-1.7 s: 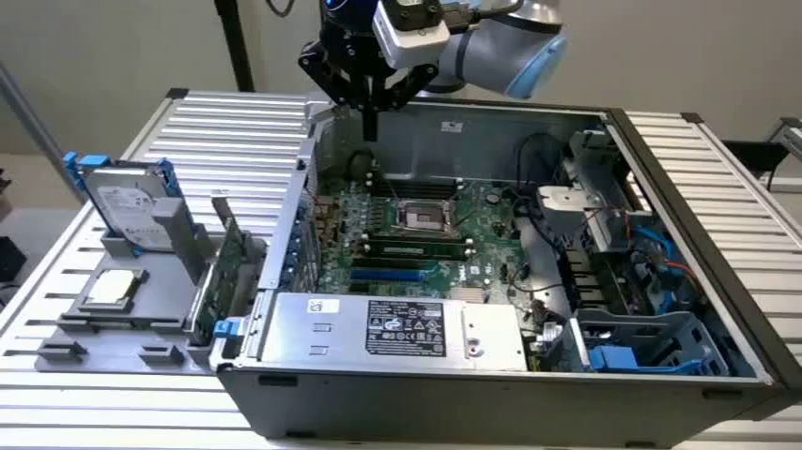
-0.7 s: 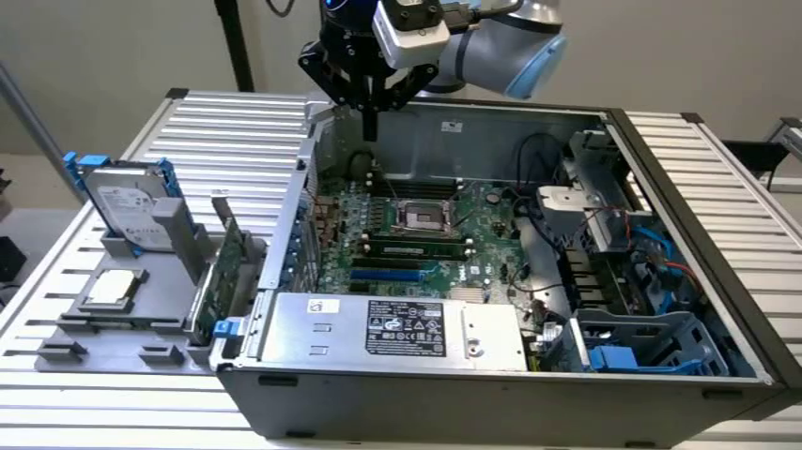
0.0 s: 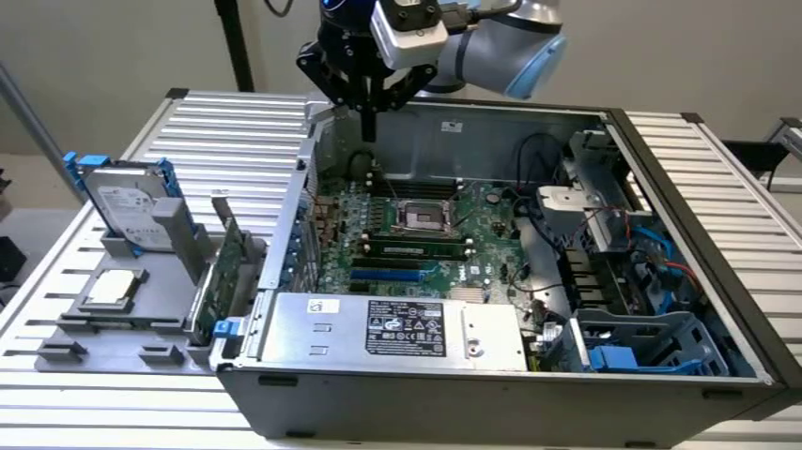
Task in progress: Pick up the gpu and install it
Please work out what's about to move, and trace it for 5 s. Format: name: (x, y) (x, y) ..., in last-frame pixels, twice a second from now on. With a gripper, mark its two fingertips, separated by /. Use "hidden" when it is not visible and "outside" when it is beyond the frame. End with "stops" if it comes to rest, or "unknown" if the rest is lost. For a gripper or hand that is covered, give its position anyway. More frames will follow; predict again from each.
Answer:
gripper: (370, 137)/(369, 136) (357, 144)/(356, 144) (339, 151)/(339, 151) (316, 155)/(315, 155) (292, 158)/(292, 158) (269, 161)/(268, 161) (245, 163)/(245, 163) (221, 166)/(221, 166) (197, 169)/(197, 169) (174, 172)/(174, 172) (174, 172)/(173, 172)

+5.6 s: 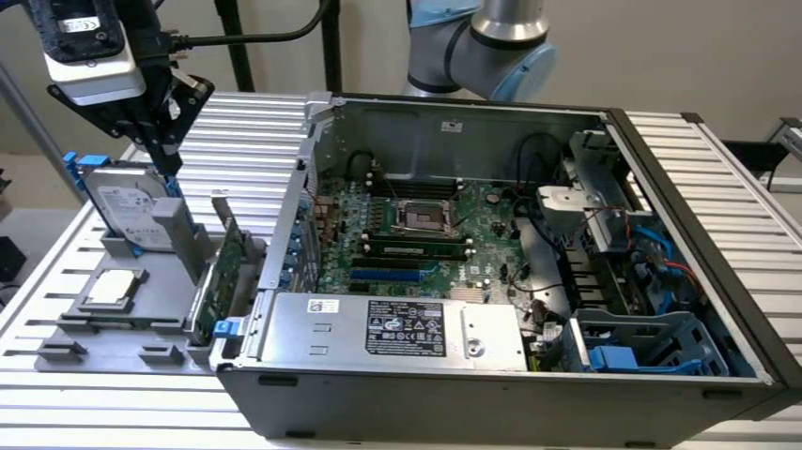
gripper: (174, 172)/(173, 172) (174, 172)/(172, 172) (184, 173)/(163, 172) (191, 173)/(152, 171) (190, 179)/(151, 176) (190, 189)/(151, 187) (192, 199)/(153, 197) (194, 208)/(155, 206) (196, 216)/(158, 213) (199, 222)/(161, 220) (201, 228)/(164, 226)

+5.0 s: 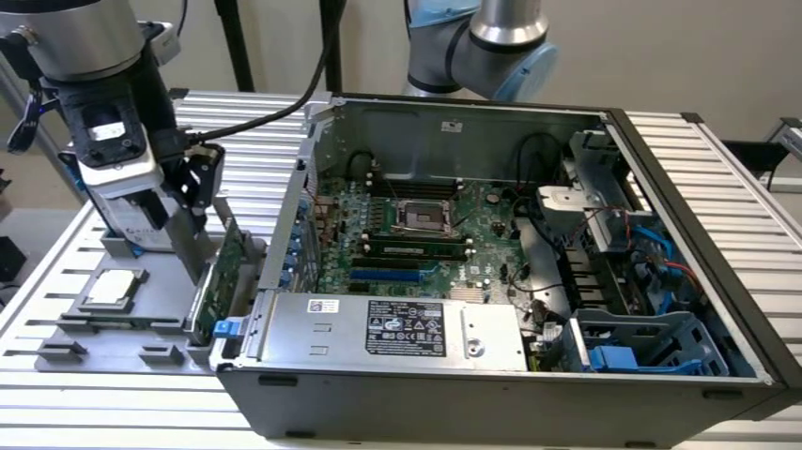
gripper: (201, 228)/(164, 226) (204, 234)/(168, 232) (208, 240)/(172, 238) (212, 245)/(177, 243) (217, 251)/(182, 249) (220, 256)/(186, 254) (222, 261)/(188, 259) (224, 266)/(191, 265) (227, 272)/(194, 271) (229, 278)/(197, 276) (231, 280)/(199, 278)

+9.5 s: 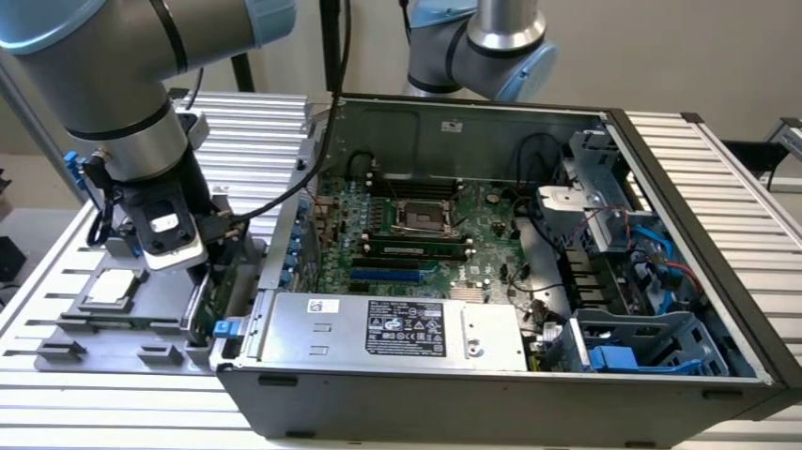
green graphics card: (215, 279) (212, 271) (208, 264) (205, 256) (201, 249) (200, 237) (199, 224) (204, 210) (215, 194) (231, 180) (251, 169)
gripper: (221, 280)/(207, 280) (218, 276)/(204, 276) (214, 267)/(199, 266) (210, 254)/(195, 254) (209, 240)/(193, 240) (208, 226)/(191, 225) (209, 210)/(191, 210) (214, 193)/(196, 193) (224, 175)/(205, 174) (240, 154)/(220, 154) (262, 143)/(242, 143)

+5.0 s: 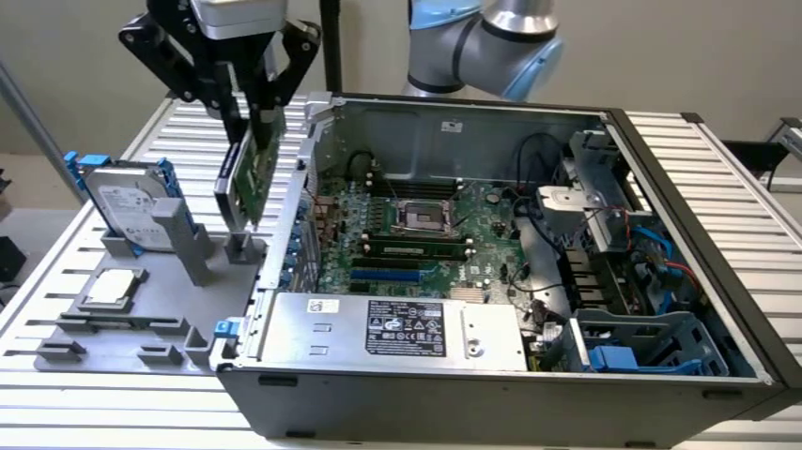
green graphics card: (251, 169) (276, 169) (301, 169) (327, 170) (356, 175) (385, 182) (409, 187) (430, 190) (448, 192) (466, 193) (484, 195)
gripper: (262, 143)/(242, 143) (289, 144)/(269, 143) (316, 144)/(296, 144) (343, 145)/(323, 145) (369, 150)/(349, 150) (395, 158)/(376, 157) (419, 164)/(400, 163) (435, 165)/(417, 165) (455, 168)/(437, 168) (477, 171)/(459, 170) (489, 172)/(471, 171)

